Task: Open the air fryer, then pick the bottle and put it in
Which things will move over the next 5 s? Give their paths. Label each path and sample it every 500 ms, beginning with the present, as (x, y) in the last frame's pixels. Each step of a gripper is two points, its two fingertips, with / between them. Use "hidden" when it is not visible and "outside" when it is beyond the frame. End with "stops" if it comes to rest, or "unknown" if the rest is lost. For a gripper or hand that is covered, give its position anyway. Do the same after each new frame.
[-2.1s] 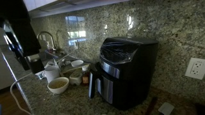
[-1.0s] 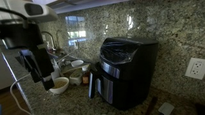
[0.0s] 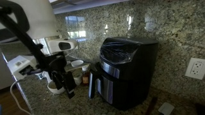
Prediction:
gripper: (72, 96)/(61, 89) (70, 99)/(60, 91) (76, 95)/(67, 89) (80, 89)/(72, 84) (96, 90)/(87, 84) (99, 87)/(90, 81) (99, 87)/(90, 81) (99, 87)/(90, 81) (98, 86)/(91, 82) (97, 86)/(93, 84) (96, 86)/(92, 84)

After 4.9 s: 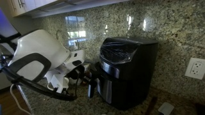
black air fryer basket with handle: (111, 86) (109, 87) (107, 87) (104, 88) (101, 88) (99, 89) (97, 89) (96, 90) stops
gripper: (96, 86)/(92, 84) (93, 86)/(89, 83) (91, 87)/(87, 84) (81, 91)/(78, 87) (78, 94)/(74, 91) (77, 95)/(73, 91) (71, 105)/(64, 97) (69, 108)/(60, 99) (71, 106)/(62, 98) (73, 106)/(64, 97) (73, 105)/(64, 97)

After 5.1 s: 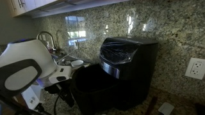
black air fryer basket with handle: (95, 90) (95, 90) (96, 89) (100, 88) (102, 88) stops
gripper: (72, 105)/(64, 97) (71, 104)/(63, 96) (73, 102)/(65, 94) (82, 95)/(73, 88) (82, 96)/(73, 89) (79, 100)/(70, 92) (85, 88)/(75, 83) (92, 62)/(81, 60) (88, 59)/(78, 56) (85, 60)/(75, 58) (89, 62)/(79, 59)

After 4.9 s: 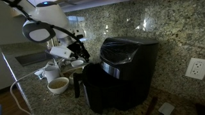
gripper: (88, 61)/(78, 59) (91, 62)/(81, 60) (92, 63)/(82, 60) (92, 64)/(83, 60) (93, 63)/(84, 60) (93, 62)/(83, 59) (91, 63)/(81, 60) (89, 64)/(79, 62) (90, 62)/(81, 60) (88, 62)/(79, 60) (90, 64)/(81, 62)

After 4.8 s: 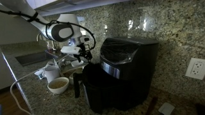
honey bottle with white cap: (86, 76) (86, 76) (86, 76) (86, 76) (86, 76) (86, 76) (85, 76) (85, 75) (86, 75) (88, 71) (88, 67)
gripper: (90, 63)/(81, 62) (90, 65)/(81, 64) (89, 67)/(80, 65) (89, 67)/(79, 66) (89, 67)/(79, 66) (88, 67)/(79, 66) (88, 67)/(82, 66) (88, 68)/(83, 67) (88, 67)/(84, 67) (90, 63)/(86, 62) (89, 59)/(85, 58)

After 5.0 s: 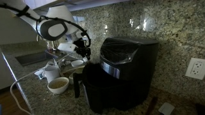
honey bottle with white cap: (88, 67) (88, 62) (90, 58) (91, 55) (92, 53) (93, 54) (92, 56) (91, 63) (91, 68) (92, 74) (92, 78)
gripper: (89, 59)/(85, 58) (88, 54)/(84, 54) (89, 49)/(85, 49) (91, 46)/(87, 46) (92, 42)/(88, 42) (93, 43)/(89, 43) (91, 44)/(87, 44) (90, 50)/(87, 50) (90, 55)/(86, 54) (91, 63)/(88, 61) (92, 68)/(89, 66)

